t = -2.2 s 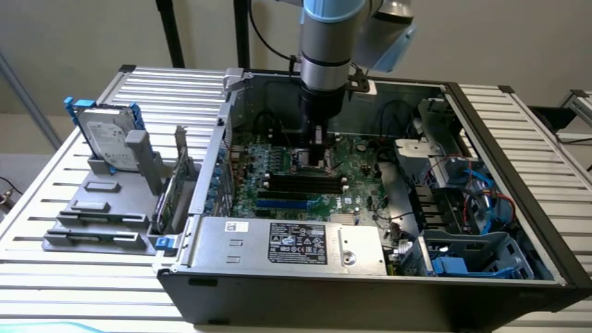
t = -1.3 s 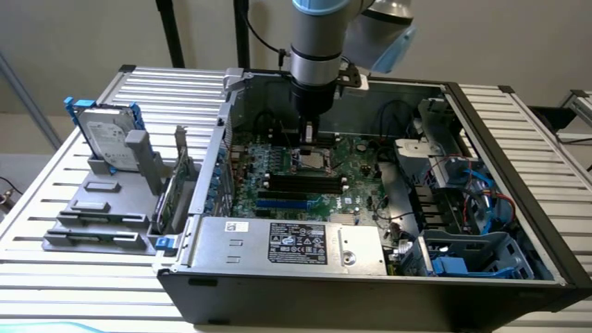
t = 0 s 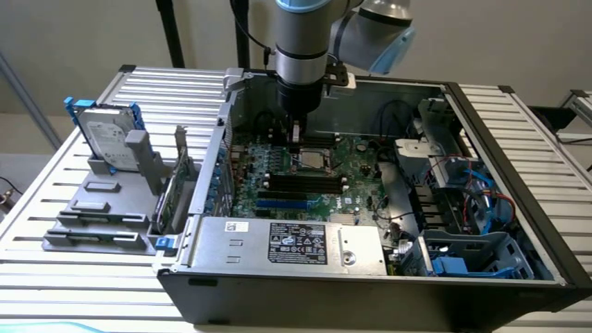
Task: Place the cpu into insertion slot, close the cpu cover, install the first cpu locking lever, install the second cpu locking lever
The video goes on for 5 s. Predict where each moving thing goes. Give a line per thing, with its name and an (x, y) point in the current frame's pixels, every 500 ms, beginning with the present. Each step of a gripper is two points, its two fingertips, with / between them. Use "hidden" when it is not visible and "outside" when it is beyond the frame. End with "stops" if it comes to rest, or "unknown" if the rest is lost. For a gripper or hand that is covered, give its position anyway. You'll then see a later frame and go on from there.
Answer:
gripper: (292, 154)/(292, 154) (292, 154)/(292, 154) (292, 154)/(292, 154) (300, 154)/(300, 154) (312, 153)/(312, 153) (324, 150)/(324, 149) (336, 146)/(336, 146) (348, 141)/(348, 141) (360, 140)/(360, 140) (365, 144)/(365, 144) (364, 149)/(364, 149)

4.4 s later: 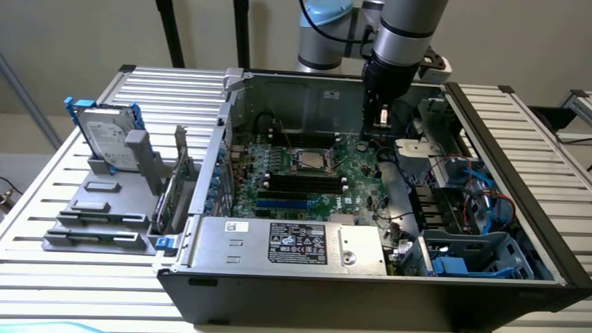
metal CPU cover: (340, 154) (338, 153) (336, 152) (334, 151) (332, 151) (329, 151) (316, 155) (311, 160) stops
gripper: (364, 143)/(364, 143) (364, 148)/(364, 148) (360, 151)/(360, 150) (355, 151)/(355, 151) (348, 148)/(348, 148) (339, 146)/(339, 146) (329, 145)/(329, 145) (322, 145)/(322, 145) (316, 145)/(316, 145) (313, 145)/(313, 145) (310, 147)/(310, 147)

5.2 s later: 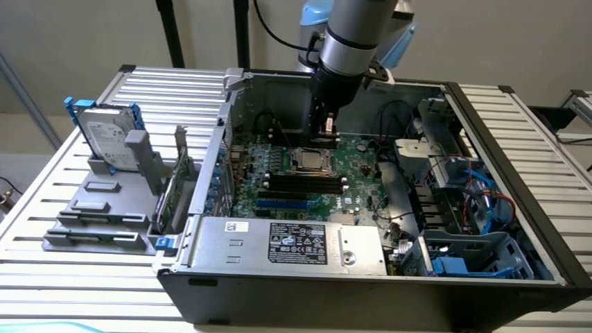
gripper: (309, 148)/(309, 148) (306, 152)/(306, 152) (296, 155)/(296, 155) (291, 158)/(291, 158) stops

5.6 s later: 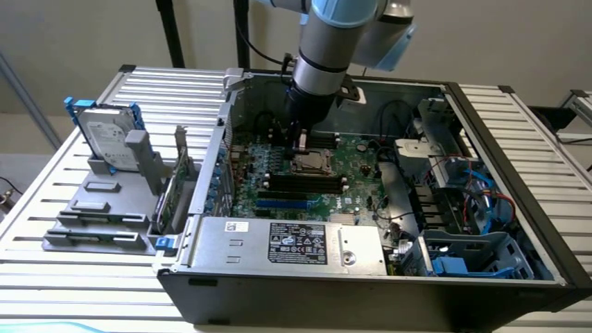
gripper: (285, 160)/(285, 160) (282, 160)/(282, 160) (282, 160)/(282, 160) (282, 160)/(282, 160) (281, 160)/(281, 160) (276, 160)/(276, 160) (271, 158)/(271, 158) (270, 154)/(270, 154) (270, 150)/(270, 150) (270, 147)/(270, 146) (269, 144)/(269, 143)

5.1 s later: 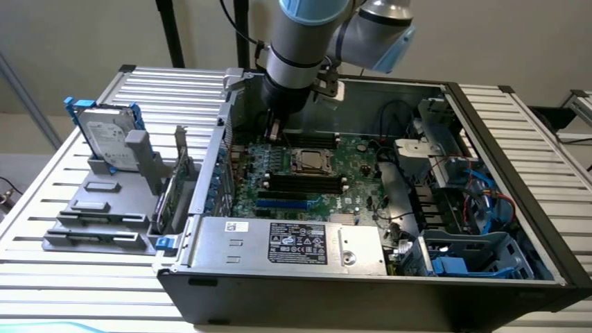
gripper: (269, 143)/(269, 143) (268, 141)/(268, 141) (268, 139)/(268, 139) (268, 138)/(268, 138) (270, 138)/(270, 138) (271, 138)/(271, 137) (271, 137)/(271, 136) (270, 133)/(270, 133) (269, 130)/(269, 130) stops

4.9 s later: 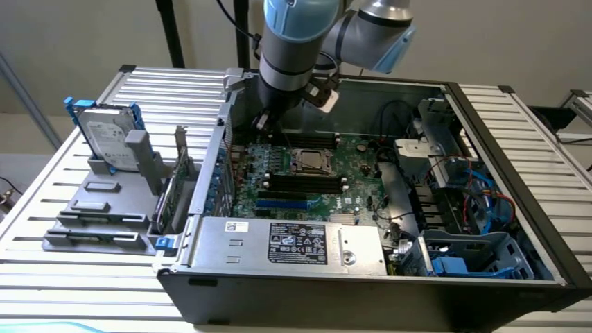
CPU locking lever: (285, 136) (288, 136) (291, 135) (294, 135) (297, 136) (299, 137) (301, 138) (304, 139) stops
gripper: (271, 127)/(271, 127) (273, 126)/(273, 126) (277, 126)/(277, 126) (284, 126)/(284, 126) (292, 127)/(292, 127) (293, 128)/(293, 128) (294, 131)/(294, 131) (295, 135)/(295, 134) (295, 138)/(295, 138) (294, 142)/(295, 142) (294, 145)/(294, 145)

